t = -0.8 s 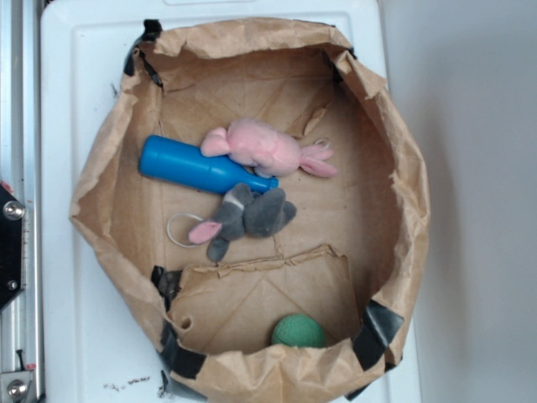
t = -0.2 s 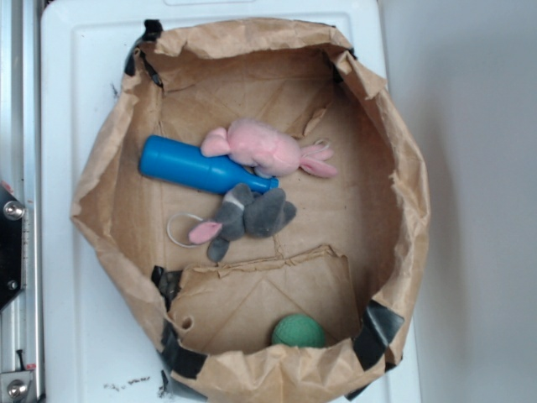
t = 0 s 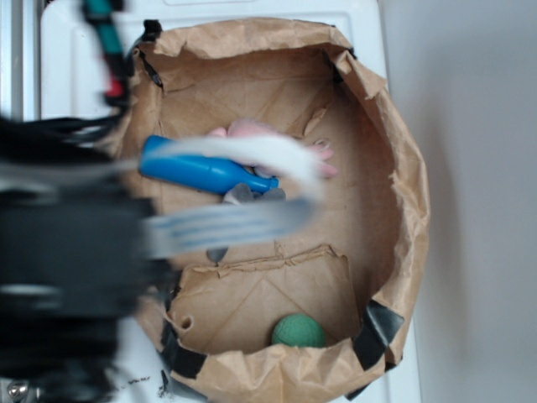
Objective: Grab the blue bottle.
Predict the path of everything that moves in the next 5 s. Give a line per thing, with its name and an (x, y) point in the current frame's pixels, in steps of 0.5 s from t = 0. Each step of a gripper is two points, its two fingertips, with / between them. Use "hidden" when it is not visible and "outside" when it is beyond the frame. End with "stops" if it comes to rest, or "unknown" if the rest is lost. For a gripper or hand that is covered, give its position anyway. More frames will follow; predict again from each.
blue plastic bottle: (204, 167) (204, 167) (204, 167) (204, 167) (204, 167) (204, 167) (203, 167) (202, 165) (201, 164) (213, 157) (229, 144)
black robot gripper: outside outside (186, 207)/(218, 101) (186, 207)/(218, 101) (185, 206)/(212, 111) (182, 205)/(204, 123) (182, 201)/(199, 131) (182, 193)/(196, 135) (183, 186)/(193, 138) (188, 182)/(202, 126) (200, 173)/(216, 109)

